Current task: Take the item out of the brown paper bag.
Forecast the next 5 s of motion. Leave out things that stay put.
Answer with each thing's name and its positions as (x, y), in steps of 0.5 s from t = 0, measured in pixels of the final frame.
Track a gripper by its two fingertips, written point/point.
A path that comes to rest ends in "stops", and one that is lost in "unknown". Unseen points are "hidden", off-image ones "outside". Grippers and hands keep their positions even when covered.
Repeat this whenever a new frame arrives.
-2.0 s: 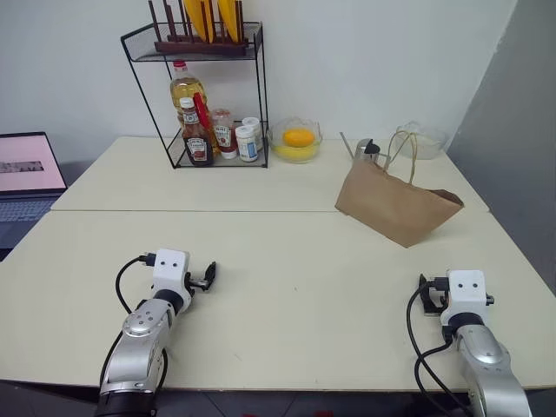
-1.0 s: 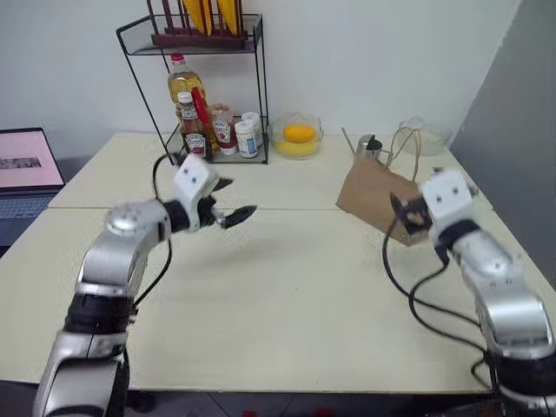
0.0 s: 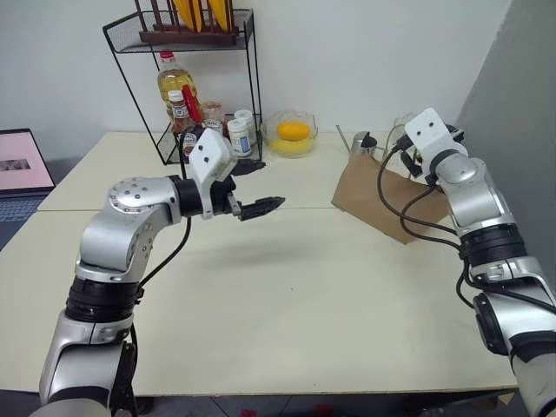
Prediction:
brown paper bag: (396, 201) (396, 201) (368, 197) (332, 192) (287, 191) (276, 206) (271, 211) (283, 215) (283, 215) (280, 217) (276, 221)
left gripper: (285, 199)/(266, 163) (284, 187)/(261, 155) (265, 186)/(239, 154) (242, 184)/(214, 153) (215, 186)/(181, 154) (208, 187)/(175, 155) (211, 193)/(180, 163) (225, 201)/(197, 173) (260, 149)/(237, 123) (256, 160)/(236, 139) (251, 186)/(236, 173)
right gripper: (398, 143)/(427, 133) (400, 139)/(412, 134) (365, 126)/(371, 122) (321, 112)/(327, 109) (278, 103)/(284, 100) (249, 127)/(257, 121) (247, 148)/(263, 136) (275, 166)/(305, 149) (322, 221)/(353, 199) (324, 230)/(354, 208) (324, 240)/(353, 219)

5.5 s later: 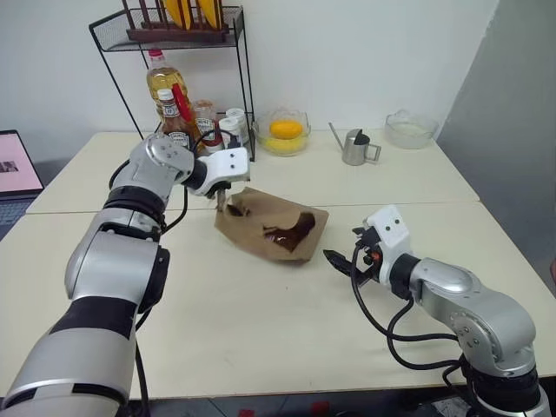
brown paper bag: (272, 224) (263, 244) (260, 258) stops
left gripper: (246, 213)/(235, 207) (231, 257)/(235, 235) (220, 293)/(235, 248) (209, 265)/(215, 222) (216, 286)/(235, 245) (206, 285)/(226, 244) (201, 295)/(223, 253) (202, 295)/(225, 256) (206, 302)/(231, 265) (221, 300)/(243, 271) (237, 271)/(247, 257)
right gripper: (323, 250)/(352, 229) (319, 253)/(347, 231) (318, 256)/(345, 233) (312, 295)/(326, 252) (309, 303)/(322, 259) (312, 304)/(325, 261) (312, 304)/(325, 261) (314, 304)/(328, 262) (316, 303)/(331, 262) (321, 311)/(332, 266) (328, 329)/(330, 279)

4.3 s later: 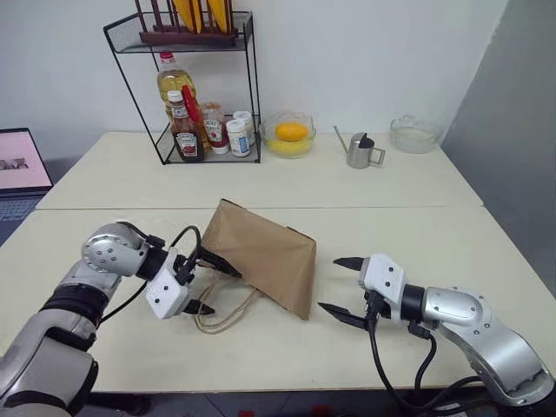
brown paper bag: (260, 258) (261, 256) (263, 255) (264, 249) (266, 242) (268, 235) (267, 234) (269, 236) (278, 230) stops
orange soda bottle: hidden hidden hidden hidden hidden hidden hidden (263, 245) (275, 240) (282, 237) (276, 237)
left gripper: (215, 312)/(242, 276) (231, 282)/(245, 262) (247, 253)/(249, 248) (254, 236)/(256, 233) (256, 229)/(257, 225) (259, 223)/(261, 219) (259, 221)/(260, 217) (258, 205)/(259, 201) (258, 166)/(259, 162) (264, 152)/(264, 148) (269, 156)/(270, 152)
right gripper: (318, 303)/(333, 262) (325, 322)/(331, 274) (333, 341)/(329, 286) (290, 320)/(283, 277) (272, 315)/(261, 279) (255, 303)/(244, 267) (244, 288)/(239, 271) (255, 292)/(253, 287) (285, 297)/(284, 293) (313, 307)/(312, 283) (296, 282)/(298, 251)

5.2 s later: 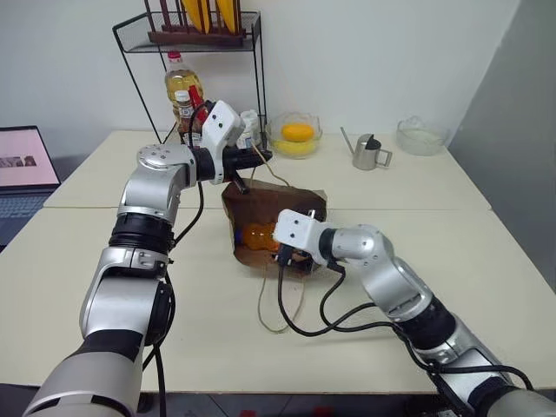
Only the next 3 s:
brown paper bag: (275, 228) (269, 228) (274, 227) (277, 216) (290, 204) (286, 199) (278, 195)
orange soda bottle: (274, 237) (268, 238) (269, 235) (293, 215) (400, 150) (406, 248) (400, 243)
left gripper: (271, 157)/(272, 153) (269, 156)/(270, 152) (270, 155)/(271, 152) (265, 159)/(266, 155) (261, 161)/(262, 156) (264, 161)/(264, 156) (209, 160)/(188, 135)
right gripper: (278, 261)/(282, 234) (276, 255)/(278, 223) (279, 248)/(281, 222) (310, 233)/(318, 207) (400, 181)/(426, 150) (407, 266)/(427, 240) (385, 254)/(411, 223)

